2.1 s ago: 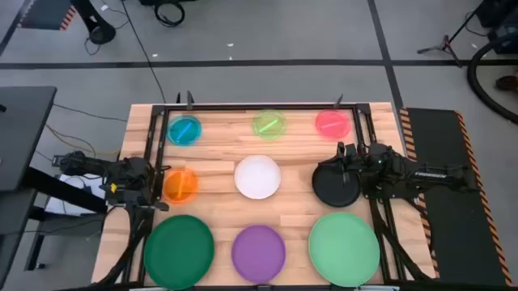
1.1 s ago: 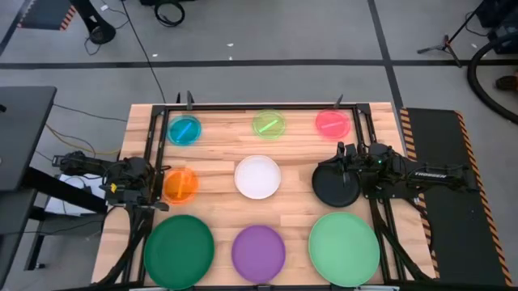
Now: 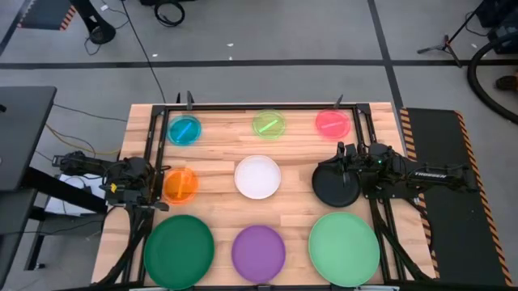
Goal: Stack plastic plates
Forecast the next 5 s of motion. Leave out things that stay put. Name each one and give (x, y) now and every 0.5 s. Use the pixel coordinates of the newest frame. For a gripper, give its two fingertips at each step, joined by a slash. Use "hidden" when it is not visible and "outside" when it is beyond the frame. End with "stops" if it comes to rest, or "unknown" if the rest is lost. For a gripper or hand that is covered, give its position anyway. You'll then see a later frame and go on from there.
robot's left gripper: (131, 232)/(131, 232) (132, 232)/(131, 232) (132, 232)/(131, 232) (131, 232)/(131, 232) (148, 231)/(147, 231) (160, 227)/(159, 227) (159, 227)/(158, 227) (196, 195)/(196, 195) (199, 190)/(199, 190) stops
robot's right gripper: (318, 165)/(318, 164) (318, 165)/(318, 164) (318, 164)/(318, 163) (321, 152)/(321, 151) (316, 156)/(316, 155) (292, 168)/(292, 168) (295, 181)/(295, 181) (299, 193)/(303, 190) (305, 192)/(310, 189) (312, 189)/(317, 187) (315, 190)/(318, 188)

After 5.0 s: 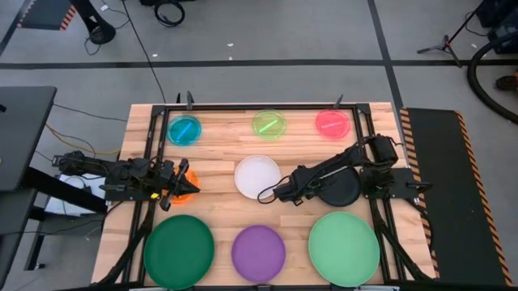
black plate: (337, 184) (297, 179) (250, 231) (239, 245) (252, 248) (255, 245) (257, 241) (253, 236) stops
robot's right gripper: (315, 190)/(318, 188) (285, 198)/(286, 197) (252, 251)/(252, 250) (255, 270)/(254, 269) (276, 267)/(276, 266) (276, 267)/(276, 266) (278, 260)/(274, 256) (280, 243)/(276, 237) (277, 206)/(274, 199) (275, 194)/(272, 187) (273, 191)/(270, 181)

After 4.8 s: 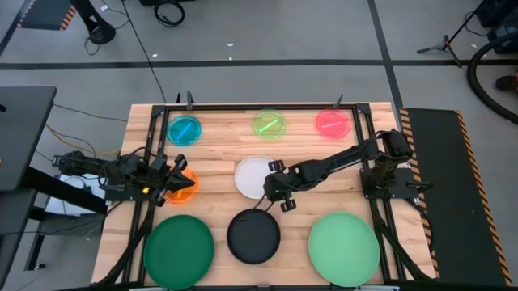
white plate: (257, 177) (257, 177) (257, 177) (257, 177) (262, 170) (252, 181) (246, 198) (247, 212) (249, 226) (251, 230) (252, 234)
robot's left gripper: (194, 183)/(194, 184) (195, 184)/(195, 184) (195, 184)/(195, 184) (195, 184)/(195, 184) (194, 183)/(194, 184) (190, 184)/(189, 184) (192, 191)/(191, 191) (192, 190)/(192, 190) (199, 185)/(199, 186) (196, 210)/(195, 215) (178, 213)/(178, 219)
robot's right gripper: (273, 192)/(270, 184) (274, 192)/(269, 182) (275, 195)/(270, 185) (277, 193)/(273, 186) (272, 188)/(271, 186) (264, 200)/(264, 199) (263, 235)/(262, 234) (267, 250)/(266, 249) (267, 247)/(264, 243) (268, 251)/(264, 245) (261, 247)/(258, 241)

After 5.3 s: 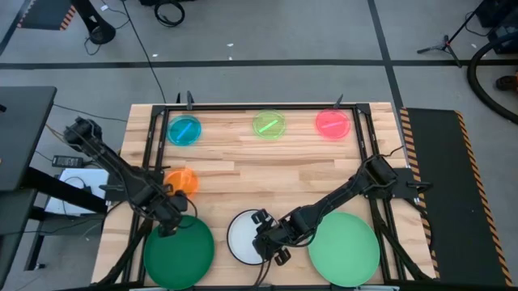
dark green plate: (179, 251) (182, 248) (184, 244) (183, 252) (188, 250) (196, 243) (204, 232) (205, 234) (211, 234) (218, 232) (224, 232)
robot's left gripper: (174, 212)/(175, 222) (165, 213)/(168, 223) (165, 219)/(167, 228) (168, 230)/(168, 231) (181, 219)/(181, 219) (185, 212)/(185, 212) (192, 201)/(192, 202) (197, 203)/(197, 204) (204, 201)/(204, 202) (208, 201)/(208, 201) (205, 206)/(204, 210)
robot's right gripper: (260, 244)/(257, 238) (262, 246)/(258, 240) (261, 245)/(258, 239) (260, 240)/(256, 234) (238, 263)/(234, 256) (237, 250)/(231, 242) (238, 242)/(230, 236) (240, 238)/(237, 236) (243, 240)/(236, 236) (242, 243)/(237, 239) (244, 246)/(241, 244)

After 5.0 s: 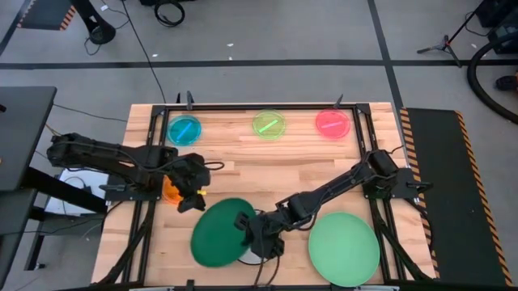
dark green plate: (224, 232) (242, 213) (282, 212) (326, 241) (349, 252) (355, 250) (353, 247) stops
robot's left gripper: (205, 206)/(204, 210) (199, 197)/(195, 206) (198, 206)/(194, 217) (211, 222)/(207, 234) (214, 223)/(209, 235) (209, 227)/(204, 239) stops
robot's right gripper: (244, 246)/(241, 244) (258, 224)/(256, 222) (281, 237)/(281, 234) (321, 261)/(322, 258) (335, 267)/(336, 264) (346, 265)/(347, 261) (327, 270)/(330, 258) (320, 269)/(323, 257) (282, 272)/(278, 259) (275, 259)/(267, 246) (279, 254)/(271, 244)

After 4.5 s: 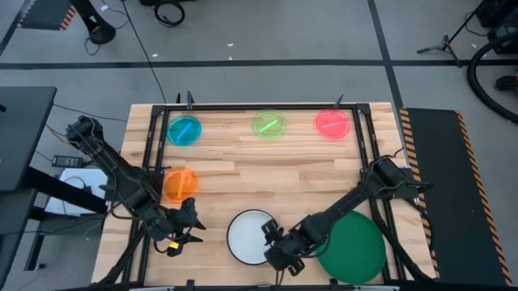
black plate: (253, 236) (253, 236) (253, 235) (257, 232) (282, 228) (344, 240) (351, 244) stops
white plate: (253, 237) (253, 237) (253, 236) (257, 232) (282, 228) (344, 240) (351, 244) stops
robot's left gripper: (205, 230)/(203, 241) (208, 230)/(205, 241) (208, 230)/(205, 241) (204, 226)/(203, 237) (204, 225)/(203, 235) (203, 230)/(202, 241) (205, 228)/(203, 239) (205, 228)/(203, 239) (214, 224)/(212, 236) (224, 224)/(221, 236) (222, 228)/(219, 241)
robot's right gripper: (275, 259)/(267, 246) (279, 254)/(271, 244) (276, 248)/(269, 240) (274, 247)/(272, 244) (285, 258)/(284, 255) (341, 265)/(342, 263) (343, 269)/(344, 267) (340, 277)/(342, 268) (322, 239)/(331, 225) (305, 182)/(312, 173) (326, 151)/(335, 144)

